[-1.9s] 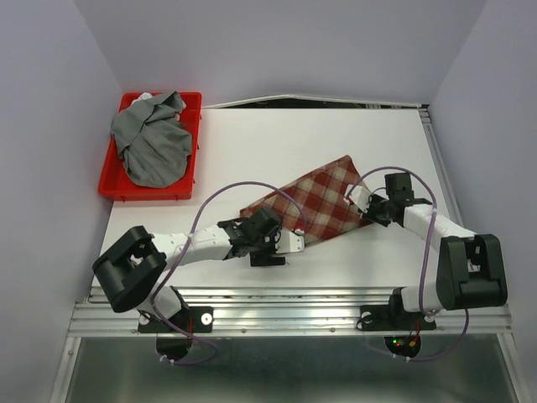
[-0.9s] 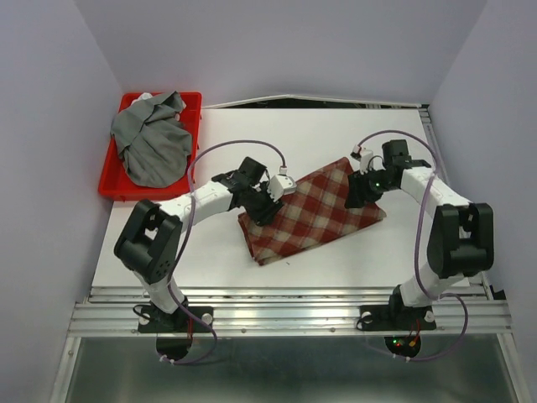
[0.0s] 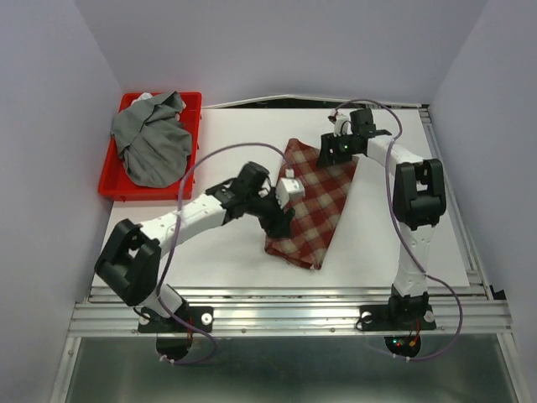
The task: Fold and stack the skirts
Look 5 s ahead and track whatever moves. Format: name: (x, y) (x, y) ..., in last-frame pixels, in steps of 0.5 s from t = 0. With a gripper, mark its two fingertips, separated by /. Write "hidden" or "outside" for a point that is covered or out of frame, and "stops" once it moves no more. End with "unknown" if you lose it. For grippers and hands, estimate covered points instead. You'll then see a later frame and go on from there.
red plaid skirt: (311, 202) (308, 204) (308, 202) (309, 201) (309, 201) (305, 200) (305, 199) (305, 199) (303, 206) (303, 218) (301, 233)
robot's left gripper: (287, 220)/(294, 235) (293, 194)/(299, 198) (279, 198)/(287, 201) (244, 198)/(250, 226) (256, 232)/(251, 256) (283, 235)/(276, 256) (298, 229)/(292, 252) (295, 238)/(295, 238) (292, 252)/(292, 252) (287, 265)/(287, 265) (299, 251)/(299, 251)
robot's right gripper: (317, 164)/(328, 162) (314, 202)/(322, 205) (314, 209)/(320, 211) (318, 204)/(327, 203) (314, 212)/(323, 210) (312, 211)/(321, 210) (311, 211)/(319, 210) (310, 211)/(319, 210) (312, 181)/(327, 177) (315, 168)/(325, 165) (304, 196)/(308, 194)

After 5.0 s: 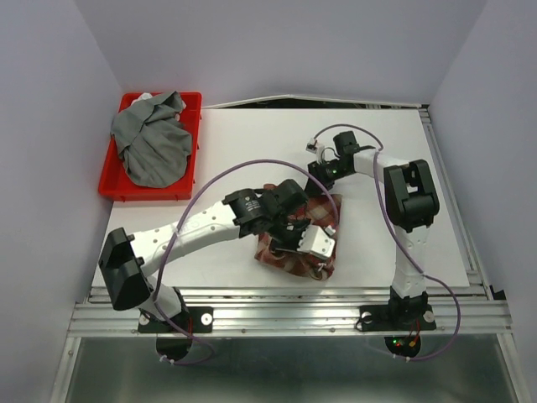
red plaid skirt: (300, 234) (296, 232) (296, 230) (296, 228) (295, 227) (295, 227) (295, 227) (295, 227) (292, 221) (291, 216) (291, 216)
robot's left gripper: (299, 249)/(299, 250) (302, 215)/(301, 217) (300, 201)/(300, 203) (297, 204)/(296, 209) (298, 183)/(296, 205) (282, 162)/(289, 175) (281, 181)/(287, 195) (279, 196)/(280, 202) (274, 191)/(274, 191) (270, 175)/(275, 184) (270, 162)/(282, 177)
robot's right gripper: (304, 198)/(307, 195) (295, 212)/(298, 210) (295, 212)/(298, 210) (295, 210)/(298, 207) (303, 178)/(314, 174) (319, 168)/(328, 164) (312, 202)/(322, 199) (313, 206)/(318, 205) (319, 203)/(319, 203) (316, 204)/(329, 201) (306, 179)/(318, 175)

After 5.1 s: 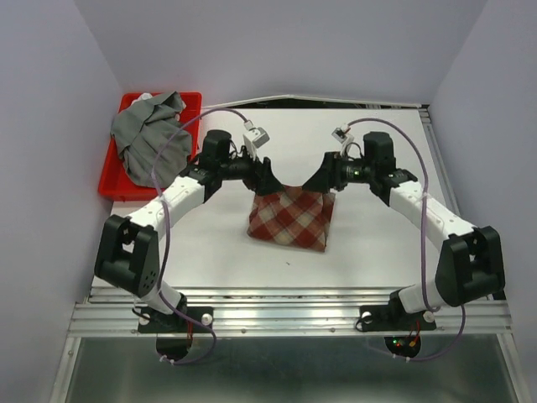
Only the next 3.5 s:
red plaid skirt: (291, 217) (290, 210) (292, 201) (292, 201) (309, 203) (378, 224) (403, 248) (404, 249)
robot's left gripper: (273, 176)/(284, 187) (272, 197)/(282, 198) (245, 146)/(265, 158) (224, 147)/(251, 154) (205, 152)/(233, 156) (202, 150)/(229, 155) (204, 151)/(231, 157) (208, 148)/(234, 156)
robot's right gripper: (302, 185)/(311, 183) (302, 212)/(311, 215) (323, 189)/(341, 185) (287, 182)/(307, 175) (286, 205)/(305, 197) (373, 224)/(393, 218) (396, 256)/(417, 246) (392, 163)/(419, 155)

